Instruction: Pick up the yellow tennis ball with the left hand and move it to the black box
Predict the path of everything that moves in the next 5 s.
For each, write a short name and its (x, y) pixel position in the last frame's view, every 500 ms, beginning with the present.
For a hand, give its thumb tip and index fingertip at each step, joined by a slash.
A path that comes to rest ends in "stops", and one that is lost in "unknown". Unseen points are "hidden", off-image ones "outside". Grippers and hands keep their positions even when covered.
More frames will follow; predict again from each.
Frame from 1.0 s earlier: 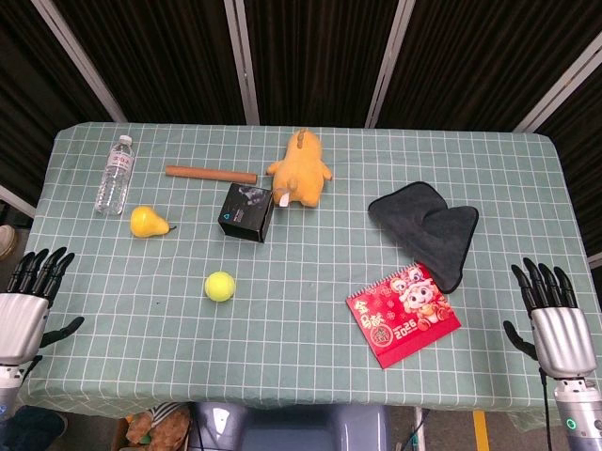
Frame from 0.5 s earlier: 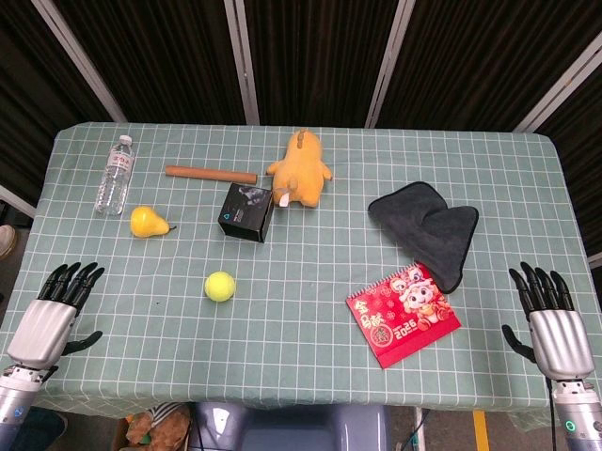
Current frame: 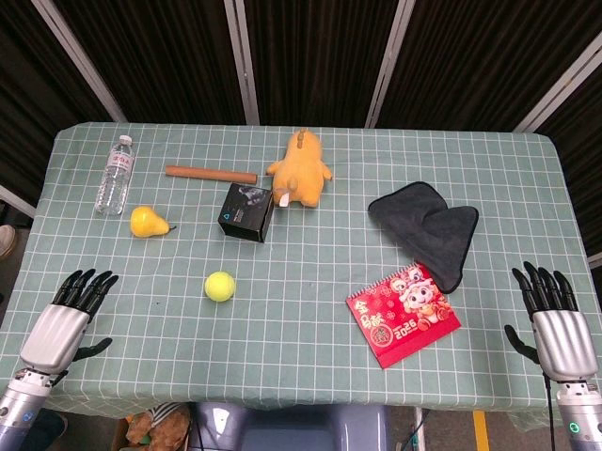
yellow tennis ball: (219, 287) (219, 287) (219, 287) (219, 287) (224, 280) (233, 268) (234, 258) (242, 250) (248, 235) (249, 222) hidden
left robot hand: (110, 340)/(117, 277) (154, 332)/(157, 316) (193, 332)/(196, 323) (212, 326)/(215, 317) (216, 315)/(222, 303) (220, 308)/(231, 287) (222, 302)/(236, 277) (229, 295)/(244, 268) (232, 282)/(248, 251) (231, 271)/(248, 236) (229, 267)/(245, 230)
right robot hand: (507, 326)/(515, 269) (513, 328)/(521, 270) (517, 326)/(527, 268) (519, 326)/(530, 268) (511, 327)/(520, 269) (505, 329)/(513, 270) (506, 332)/(514, 274) (504, 335)/(511, 277) (502, 336)/(508, 277) (501, 336)/(505, 278) (499, 336)/(503, 278)

